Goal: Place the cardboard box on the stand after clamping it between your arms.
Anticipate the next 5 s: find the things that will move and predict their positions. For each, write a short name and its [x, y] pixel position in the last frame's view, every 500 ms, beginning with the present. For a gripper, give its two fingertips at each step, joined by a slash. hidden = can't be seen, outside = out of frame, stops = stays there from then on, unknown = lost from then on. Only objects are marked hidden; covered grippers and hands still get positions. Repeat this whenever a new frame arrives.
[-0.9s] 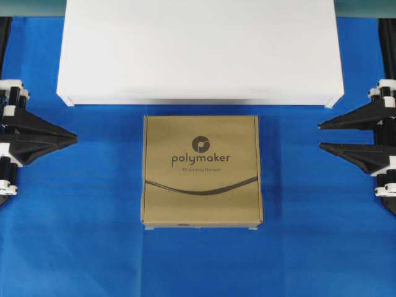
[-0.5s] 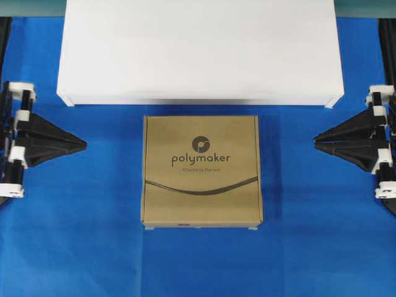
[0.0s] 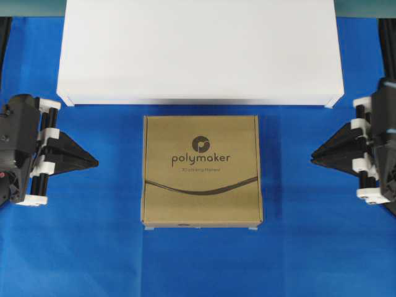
brown cardboard box: [202, 171] [202, 171] [202, 171] [202, 171] [201, 171] [200, 171] [199, 166] [201, 152] [202, 135] [202, 119] [203, 103]
robot's left gripper: [99, 160]/[98, 165] [100, 165]/[99, 172] [117, 157]/[111, 196] [139, 152]/[136, 190] [151, 152]/[149, 189] [154, 151]/[152, 188] [155, 143]/[153, 182] [151, 123]/[149, 167] [151, 115]/[150, 161] [154, 94]/[154, 138] [156, 68]/[159, 112]
robot's right gripper: [310, 157]/[310, 156] [299, 168]/[300, 161] [290, 188]/[292, 149] [265, 185]/[268, 149] [250, 184]/[253, 148] [248, 183]/[250, 147] [247, 180]/[250, 142] [258, 169]/[261, 127] [259, 165]/[262, 121] [257, 144]/[261, 103] [258, 123]/[263, 83]

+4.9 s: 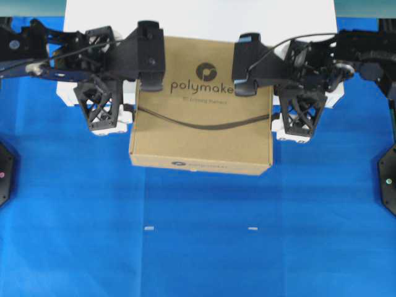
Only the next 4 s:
brown cardboard box: [203, 105] [202, 91] [202, 79] [205, 64] [205, 47] [203, 36] stops
robot's left gripper: [155, 71]/[157, 115] [158, 63]/[160, 106] [157, 49]/[159, 91] [164, 34]/[167, 76] [163, 16]/[168, 56] [159, 3]/[167, 41] outside/[168, 30] [148, 0]/[159, 37] [124, 6]/[137, 41]
robot's right gripper: [257, 127]/[262, 86] [256, 112]/[262, 72] [253, 97]/[259, 57] [256, 88]/[262, 51] [251, 65]/[256, 29] [245, 47]/[249, 12] [250, 42]/[254, 9] [252, 45]/[256, 13] [267, 49]/[272, 17]

